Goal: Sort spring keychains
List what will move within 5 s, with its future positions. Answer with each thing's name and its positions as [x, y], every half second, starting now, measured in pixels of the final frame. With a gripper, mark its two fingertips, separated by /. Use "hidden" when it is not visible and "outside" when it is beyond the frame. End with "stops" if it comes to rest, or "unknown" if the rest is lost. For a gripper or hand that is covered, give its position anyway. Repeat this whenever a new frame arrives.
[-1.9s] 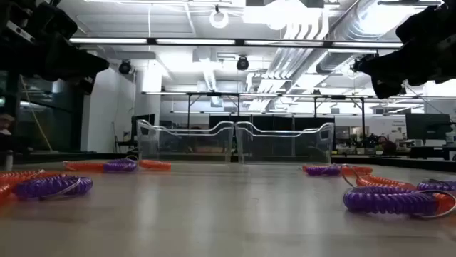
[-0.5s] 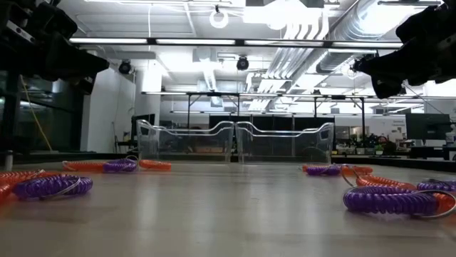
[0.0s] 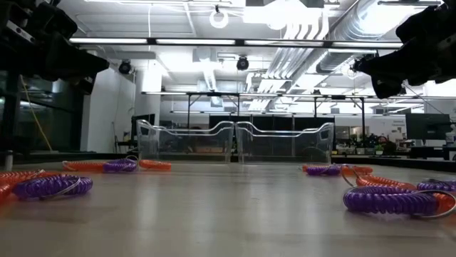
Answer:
robot's right gripper: [361, 68]/[360, 68] [361, 68]/[360, 68] [361, 68]/[360, 68] [361, 68]/[360, 68] [354, 78]/[354, 79] [339, 83]/[338, 84] [344, 129]/[346, 130] [347, 148]/[364, 151] [349, 170]/[367, 170] [354, 175]/[370, 174] [362, 175]/[366, 175]

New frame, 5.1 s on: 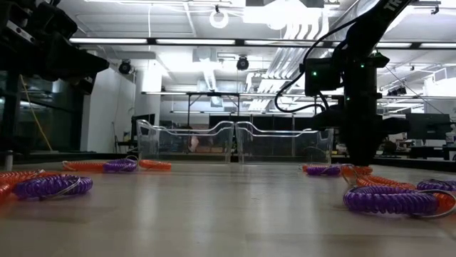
purple spring keychain: [349, 167] [352, 164] [329, 130] [306, 106] [303, 130] [310, 148] [315, 161] [315, 161] [315, 161] [315, 161] hidden
robot's right gripper: [364, 175]/[366, 175] [363, 167]/[363, 167] [332, 125]/[332, 125] [312, 109]/[312, 109] [308, 128]/[308, 128] [306, 128]/[313, 128] [300, 112]/[309, 115] [311, 107]/[317, 110] [317, 135]/[320, 138] [307, 161]/[316, 162] [310, 173]/[319, 172]

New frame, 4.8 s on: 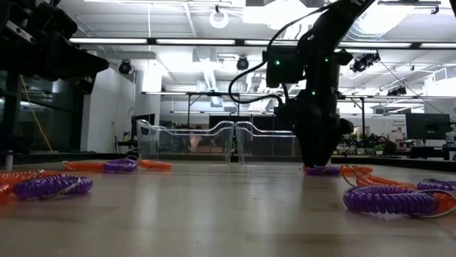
orange spring keychain: [317, 168] [320, 168] [324, 168] [291, 132] [257, 100] [232, 111] [209, 127] [196, 154] [188, 159] stops
robot's right gripper: [310, 171]/[320, 171] [313, 173]/[319, 173] [318, 173]/[318, 173] [296, 140]/[296, 140] [247, 94]/[247, 94] [210, 100]/[210, 100] [207, 113]/[209, 114] [214, 115]/[221, 116] [235, 105]/[241, 107] [256, 93]/[256, 100] [314, 106]/[305, 115]

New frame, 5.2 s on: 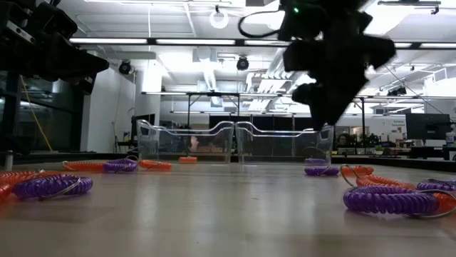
purple spring keychain: [321, 171] [321, 171] [318, 171] [318, 171] [319, 171] [312, 167] [294, 143] [284, 121] [294, 115] [299, 119] [305, 130]
robot's right gripper: [333, 127]/[319, 132] [344, 162]/[326, 161] [345, 171]/[325, 168] [345, 182]/[325, 180] [339, 184]/[338, 183] [324, 166]/[324, 166] [299, 136]/[299, 136] [288, 114]/[288, 114] [295, 110]/[295, 110] [297, 116]/[297, 116] [301, 128]/[303, 128]

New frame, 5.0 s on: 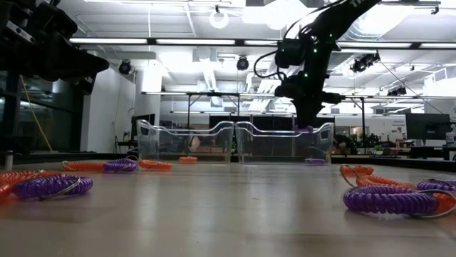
purple spring keychain: [305, 130] [301, 161] stops
orange spring keychain: [356, 171] [356, 171] [356, 171] [356, 171] [356, 171] [356, 171] [360, 171] [363, 171] [360, 171] [310, 140] [264, 119]
robot's right gripper: [301, 128]/[303, 128] [297, 127]/[306, 127] [292, 114]/[301, 116] [324, 113]/[332, 115] [361, 126]/[355, 127] [369, 159]/[353, 158] [364, 173]/[349, 170] [364, 176]/[358, 175] [358, 173]/[357, 173] [305, 137]/[305, 137] [264, 97]/[264, 97]

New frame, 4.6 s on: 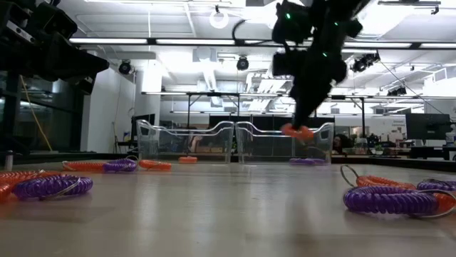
orange spring keychain: [297, 132] [256, 116] [215, 100] [205, 113] [202, 134] [200, 154] [199, 158] stops
robot's right gripper: [294, 127]/[294, 127] [257, 94]/[257, 94] [216, 94]/[216, 94] [201, 106]/[201, 106] [205, 116]/[209, 118] [198, 108]/[205, 113] [180, 89]/[185, 96] [211, 99]/[213, 106] [247, 100]/[249, 106] [296, 91]/[294, 98] [410, 124]/[404, 130]

